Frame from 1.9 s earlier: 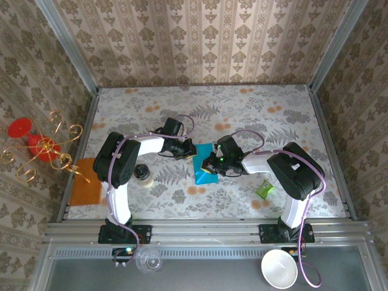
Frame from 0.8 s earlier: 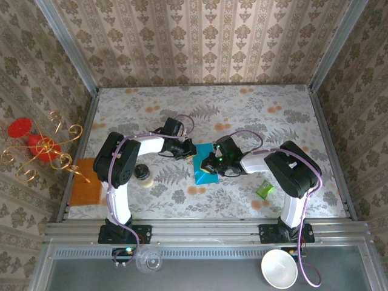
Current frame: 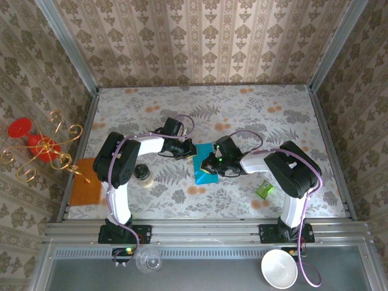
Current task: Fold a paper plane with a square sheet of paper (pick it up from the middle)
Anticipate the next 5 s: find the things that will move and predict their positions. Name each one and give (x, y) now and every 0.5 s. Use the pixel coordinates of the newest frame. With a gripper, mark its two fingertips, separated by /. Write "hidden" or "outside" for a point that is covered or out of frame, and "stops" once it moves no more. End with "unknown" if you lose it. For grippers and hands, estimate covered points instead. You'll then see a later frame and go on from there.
folded blue paper: (205, 164) (204, 163) (204, 163) (205, 163) (206, 162) (207, 163) (206, 163) (207, 162) (207, 161) (212, 159) (217, 157)
robot's left gripper: (196, 154)/(197, 154) (189, 150)/(192, 149) (181, 152)/(186, 150) (194, 160)/(194, 160) (198, 165)/(199, 164) stops
robot's right gripper: (202, 167)/(202, 167) (199, 164)/(203, 167) (197, 163)/(203, 167) (203, 167)/(204, 167) (204, 167)/(204, 167) (204, 167)/(204, 167) (207, 166)/(207, 166) (214, 164)/(215, 164) (209, 156)/(209, 156) (210, 158)/(210, 158) (222, 153)/(223, 153)

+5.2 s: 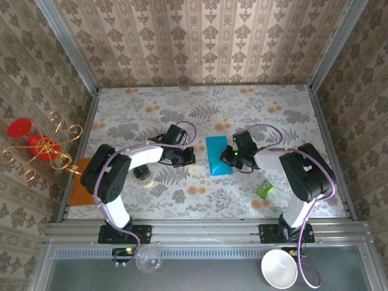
robot's left gripper: (194, 162)/(195, 162) (207, 162)/(208, 162) (218, 166)/(219, 166) (216, 169)/(217, 169) (214, 171)/(214, 171) (212, 166)/(213, 166) (215, 170)/(215, 170) (212, 168)/(213, 168) (209, 168)/(210, 168) stops

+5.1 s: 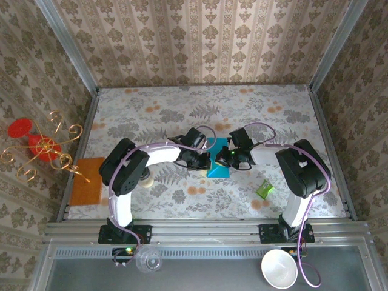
robot's right gripper: (217, 161)/(218, 161) (216, 160)/(217, 160) (217, 160)/(217, 160) (217, 160)/(217, 160) (217, 160)/(218, 160) (215, 164)/(216, 164) (220, 161)/(221, 162) (233, 152)/(234, 153) (219, 162)/(220, 162) stops

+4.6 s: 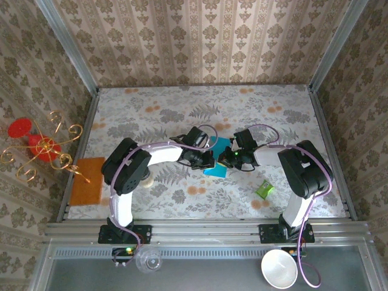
robot's left gripper: (213, 166)/(214, 166) (212, 168)/(213, 168) (202, 176)/(202, 176) (204, 162)/(207, 161) (209, 159)/(212, 158) (208, 158)/(211, 156) stops
robot's right gripper: (219, 161)/(220, 162) (219, 161)/(220, 161) (220, 161)/(220, 162) (219, 155)/(224, 158) (223, 160)/(229, 165) (221, 158)/(225, 163) (219, 158)/(224, 162) (218, 156)/(222, 160) stops

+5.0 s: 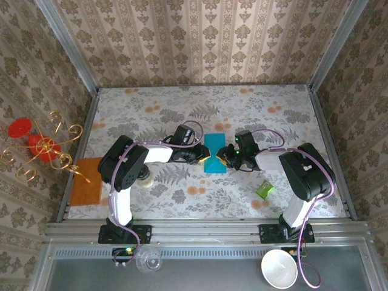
folded blue paper: (215, 153) (215, 153) (214, 153) (212, 144) (209, 140) (209, 138) (194, 137) (187, 142) (187, 149) stops
robot's left gripper: (207, 157)/(210, 156) (207, 157)/(210, 156) (207, 157)/(209, 156) (195, 154)/(204, 147) (201, 149)/(207, 143) (204, 144)/(206, 142) (195, 148)/(195, 148) (174, 141)/(174, 141) (187, 154)/(192, 156) (174, 147)/(186, 146) (162, 152)/(177, 148)
robot's right gripper: (218, 155)/(221, 159) (215, 154)/(218, 157) (214, 157)/(216, 158) (213, 143)/(213, 143) (209, 136)/(209, 137) (211, 138)/(212, 139) (223, 139)/(230, 144) (235, 144)/(244, 148) (244, 148)/(253, 153) (213, 153)/(221, 155) (184, 158)/(190, 159)

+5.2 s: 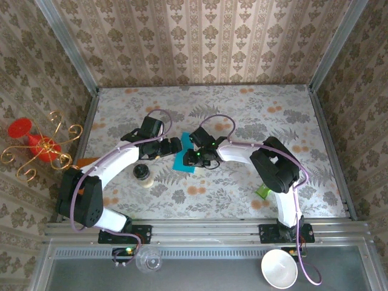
folded blue paper: (188, 152) (203, 162) (203, 162) (203, 161) (204, 160) (204, 160) (204, 160) (205, 159) (205, 159) stops
robot's left gripper: (162, 153)/(179, 148) (167, 157)/(184, 151) (185, 168)/(198, 164) (188, 170)/(195, 166) (191, 172)/(196, 170) (194, 171)/(198, 169) (196, 167)/(198, 165) (197, 163)/(197, 163) (197, 160)/(197, 160) stops
robot's right gripper: (186, 162)/(192, 163) (205, 173)/(212, 173) (208, 165)/(213, 167) (209, 164)/(213, 166) (211, 164)/(215, 166) (212, 164)/(215, 166) (212, 164)/(215, 166) (211, 163)/(217, 165) (204, 161)/(214, 156) (198, 179)/(207, 169) (203, 174)/(208, 167)

